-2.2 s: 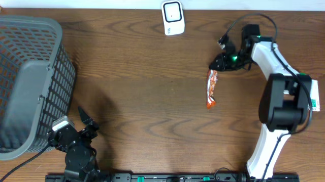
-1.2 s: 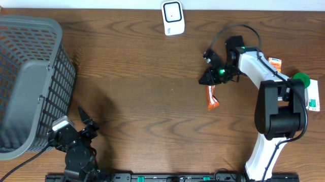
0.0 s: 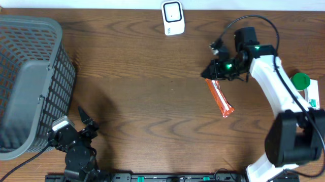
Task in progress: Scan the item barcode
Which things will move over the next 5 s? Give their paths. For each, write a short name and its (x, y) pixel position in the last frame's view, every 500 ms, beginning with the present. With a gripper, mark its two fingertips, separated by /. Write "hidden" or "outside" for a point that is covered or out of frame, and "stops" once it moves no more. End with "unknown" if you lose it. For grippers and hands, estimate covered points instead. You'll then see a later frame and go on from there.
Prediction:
orange-red snack bar: (219, 97) (219, 96) (219, 97) (205, 99) (191, 102) (188, 103) (188, 103) (189, 105) stops
robot's right gripper: (202, 75)/(202, 75) (221, 81)/(221, 81) (215, 88)/(215, 88) (209, 83)/(209, 83) (182, 99)/(182, 99) (175, 90)/(175, 90) (181, 100)/(181, 100) (186, 97)/(186, 97) (185, 99)/(185, 99) (177, 100)/(177, 100) (176, 102)/(176, 102)

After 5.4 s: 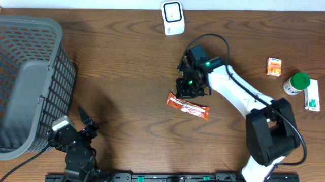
orange-red snack bar: (187, 107) (187, 107) (185, 111) (185, 112) (184, 113) (185, 112) (187, 115) stops
robot's right gripper: (176, 97)/(176, 97) (183, 102)/(183, 102) (185, 104)/(185, 104) (178, 105)/(178, 105) (178, 108)/(178, 108) (178, 107)/(178, 107) (182, 103)/(182, 103) (175, 102)/(175, 102) (174, 108)/(174, 108) (174, 108)/(174, 108) (172, 107)/(193, 99)

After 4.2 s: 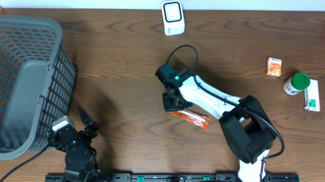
orange-red snack bar: (187, 115) (188, 115) (188, 115) (188, 115) (188, 115) (188, 118) (190, 103) (166, 86) (165, 87) (167, 90) (170, 91)
robot's right gripper: (174, 108)/(174, 108) (162, 104)/(178, 101) (183, 114)/(201, 105) (185, 124)/(201, 115) (183, 120)/(195, 114) (190, 126)/(194, 124) (195, 115)/(195, 115) (172, 92)/(172, 92) (171, 93)/(171, 93) (173, 96)/(173, 96) (177, 100)/(177, 100)

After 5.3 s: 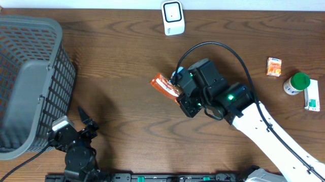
orange-red snack bar: (172, 92) (177, 89) (186, 84) (186, 87) (187, 90) (186, 91) stops
robot's left gripper: (56, 120)/(79, 107) (59, 118)/(83, 106) (111, 102)/(131, 104) (136, 100)/(137, 100) (148, 85)/(148, 85) (166, 88)/(166, 88) (173, 92)/(173, 92) (173, 87)/(174, 87) (178, 85)/(178, 85) stops
robot's right gripper: (178, 99)/(178, 99) (183, 96)/(183, 96) (192, 92)/(192, 92) (190, 98)/(190, 98) (189, 98)/(189, 98) (188, 99)/(188, 99) stops

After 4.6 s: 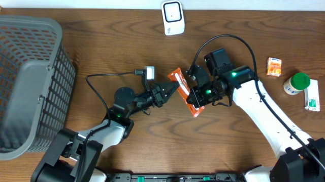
orange-red snack bar: (186, 93) (188, 93) (190, 93) (193, 90) (197, 78) (201, 43) hidden (186, 20) (188, 23) hidden hidden
robot's left gripper: (178, 83)/(178, 83) (178, 85)/(178, 85) (183, 86)/(183, 86) (177, 68)/(177, 68) (135, 56)/(135, 56) (138, 64)/(139, 64) (146, 75)/(146, 75) (148, 77)/(149, 77) (145, 76)/(146, 76) (147, 78)/(149, 78) (147, 78)/(149, 78)
robot's right gripper: (188, 100)/(188, 100) (188, 100)/(188, 100) (188, 100)/(188, 100) (189, 103)/(189, 103) (198, 86)/(198, 86) (204, 43)/(204, 43) (201, 11)/(201, 11) (190, 24)/(190, 24) (194, 26)/(194, 26) (290, 16)/(290, 16) outside

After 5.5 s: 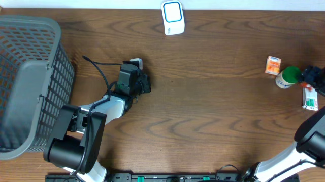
robot's left gripper: (146, 78)/(149, 78) (129, 48)/(147, 49) (64, 25)/(100, 26) (27, 56)/(70, 53) outside/(47, 79) outside/(37, 98) outside/(26, 123) outside/(18, 139) outside/(18, 139) outside/(18, 139) outside/(22, 136)
robot's right gripper: (305, 80)/outside outside outside outside outside (318, 157)/outside (314, 143)/outside (294, 105)/(315, 114) (266, 96)/(282, 106) (254, 98)/(269, 108) (250, 99)/(265, 108)

